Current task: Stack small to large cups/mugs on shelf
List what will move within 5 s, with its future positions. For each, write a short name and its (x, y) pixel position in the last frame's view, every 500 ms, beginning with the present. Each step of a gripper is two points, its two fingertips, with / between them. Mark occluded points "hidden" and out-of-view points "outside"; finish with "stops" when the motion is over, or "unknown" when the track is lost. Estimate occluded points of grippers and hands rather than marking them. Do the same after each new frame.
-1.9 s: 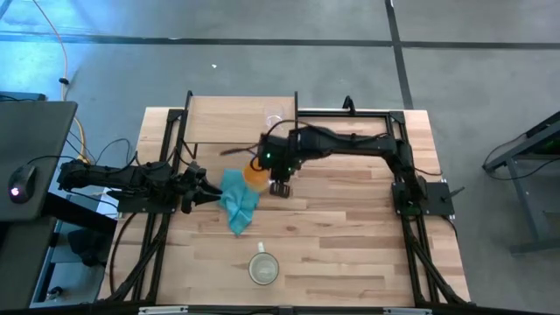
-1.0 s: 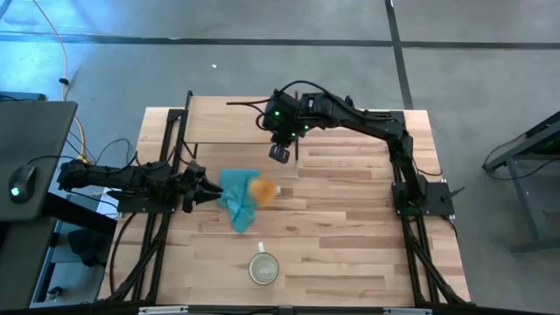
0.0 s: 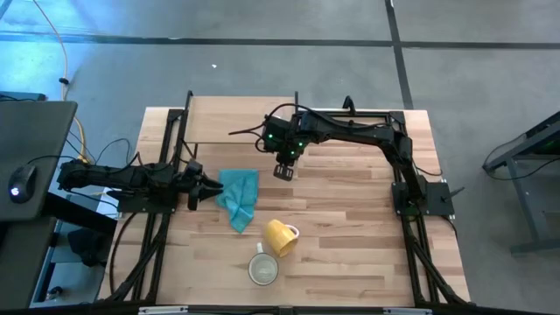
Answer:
robot's right gripper: (279, 163)/(279, 163) (287, 172)/(287, 172) (286, 187)/(286, 187) (276, 194)/(276, 194) (257, 195)/(257, 195) (242, 195)/(242, 195) (225, 195)/(225, 195) (208, 189)/(208, 189) (230, 151)/(230, 151) (256, 140)/(256, 140) (255, 164)/(255, 164)

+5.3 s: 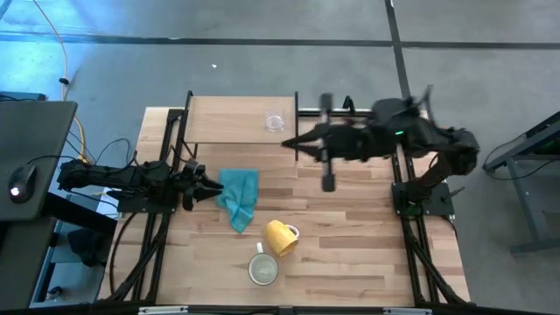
robot's left gripper: (224, 188)/(222, 192) (224, 186)/(223, 190) (224, 179)/(223, 184) (223, 175)/(221, 180) (223, 173)/(221, 176) (223, 173)/(221, 176) (223, 173)/(222, 177) (223, 176)/(222, 179) (223, 177)/(222, 181) stops
robot's right gripper: (282, 145)/(282, 145) (363, 104)/(363, 104) (410, 89)/(410, 89) (417, 120)/(417, 120) (369, 167)/(369, 167) (341, 200)/(341, 200) (329, 233)/(329, 233) (312, 239)/(311, 235) (300, 245)/(300, 237) (297, 241)/(298, 234) (296, 242)/(296, 234)

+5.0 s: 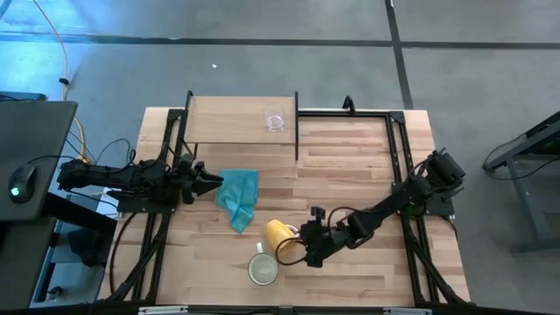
yellow mug with white handle: (281, 238) (280, 237) (278, 234) (277, 238) (279, 240) (285, 230) (292, 223) (298, 211) (293, 195) (290, 180) (284, 164)
robot's right gripper: (296, 242)/(296, 234) (290, 242)/(291, 235) (287, 232)/(288, 225) (286, 232)/(286, 231) (288, 232)/(288, 232) (291, 220)/(291, 220) (295, 211)/(295, 211) (302, 199)/(302, 199) (298, 183)/(298, 183) (295, 167)/(295, 167) (291, 151)/(291, 151)

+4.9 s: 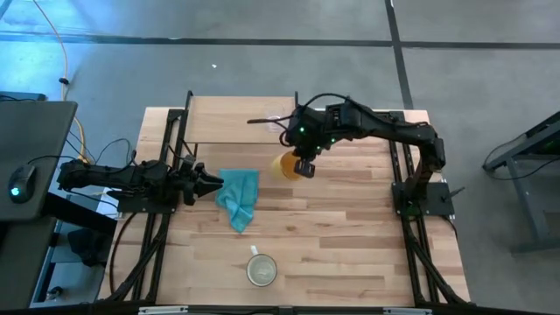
yellow mug with white handle: (288, 166) (277, 159) (271, 153) (263, 144) (260, 139) (272, 155) (282, 184) (283, 200) (284, 206) (286, 210) (288, 210)
robot's right gripper: (294, 154)/(294, 154) (278, 147)/(278, 147) (275, 140)/(275, 140) (271, 133)/(271, 133) (267, 123)/(267, 123) (280, 143)/(280, 143) (286, 175)/(286, 175) (285, 189)/(285, 189) (286, 197)/(286, 197) stops

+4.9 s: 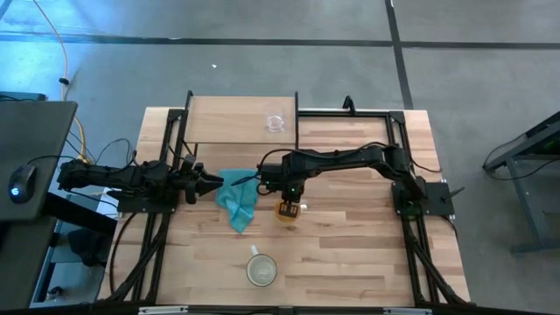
robot's left gripper: (224, 180)/(223, 184) (224, 181)/(223, 185) (224, 181)/(223, 185) (224, 181)/(223, 185) (223, 189)/(222, 193) (232, 196)/(230, 200) (261, 205)/(260, 212) (276, 202)/(277, 210) stops
robot's right gripper: (290, 200)/(290, 200) (290, 202)/(290, 202) (289, 206)/(290, 204) (288, 207)/(289, 203) (285, 206)/(286, 203) (281, 198)/(281, 194) (288, 172)/(290, 163) (309, 164)/(312, 152) (315, 165)/(317, 153) stops

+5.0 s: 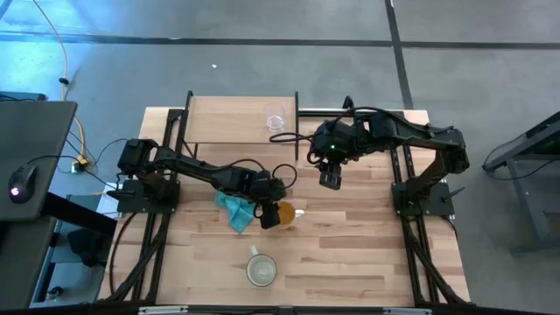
yellow mug with white handle: (284, 214) (279, 210) (272, 203) (263, 178) (248, 148) (242, 123) (242, 119) (242, 116) (239, 112) stops
robot's left gripper: (279, 201)/(280, 208) (279, 201)/(279, 202) (271, 190)/(271, 190) (262, 165)/(262, 165) (244, 135)/(244, 135) (237, 113)/(237, 113) (236, 107)/(236, 107) (237, 103)/(237, 103) (236, 103)/(236, 103) (230, 95)/(230, 95) (231, 99)/(231, 100)

